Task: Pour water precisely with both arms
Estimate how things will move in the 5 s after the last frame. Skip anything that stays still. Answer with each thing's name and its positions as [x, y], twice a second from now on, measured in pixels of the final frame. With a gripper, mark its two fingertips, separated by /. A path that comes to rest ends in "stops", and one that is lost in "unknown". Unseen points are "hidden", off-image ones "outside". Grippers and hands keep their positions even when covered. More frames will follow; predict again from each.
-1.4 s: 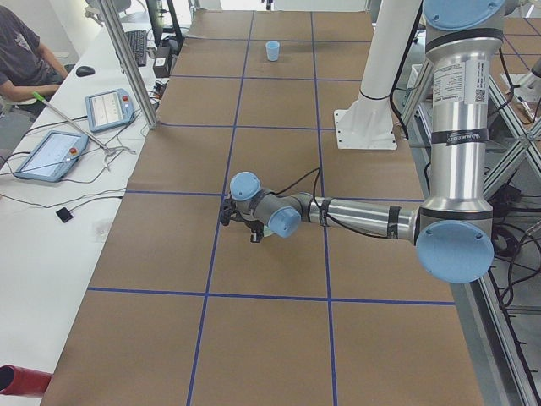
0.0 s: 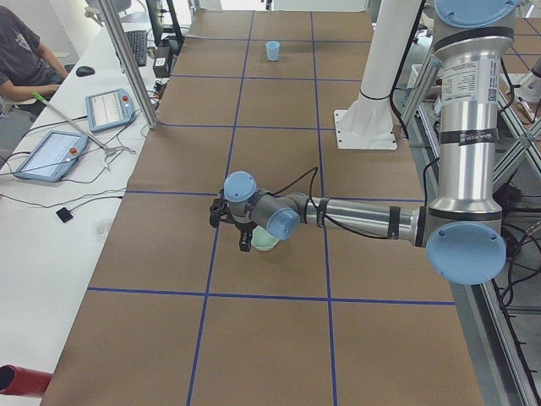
robot's left gripper: [247, 245]/[251, 225] [230, 247]/[238, 221] [230, 269]/[239, 242] [234, 282]/[241, 254] [235, 283]/[241, 254] [238, 282]/[243, 254] [240, 288]/[243, 259] [243, 287]/[246, 257] [244, 283]/[247, 253] [241, 286]/[244, 256] [235, 280]/[240, 250]
robot's right gripper: [267, 11]/[263, 5] [267, 12]/[263, 6] [268, 15]/[265, 9] [268, 16]/[265, 10] [268, 14]/[265, 7] [268, 12]/[265, 5] [269, 10]/[266, 4] [273, 11]/[270, 4] stops

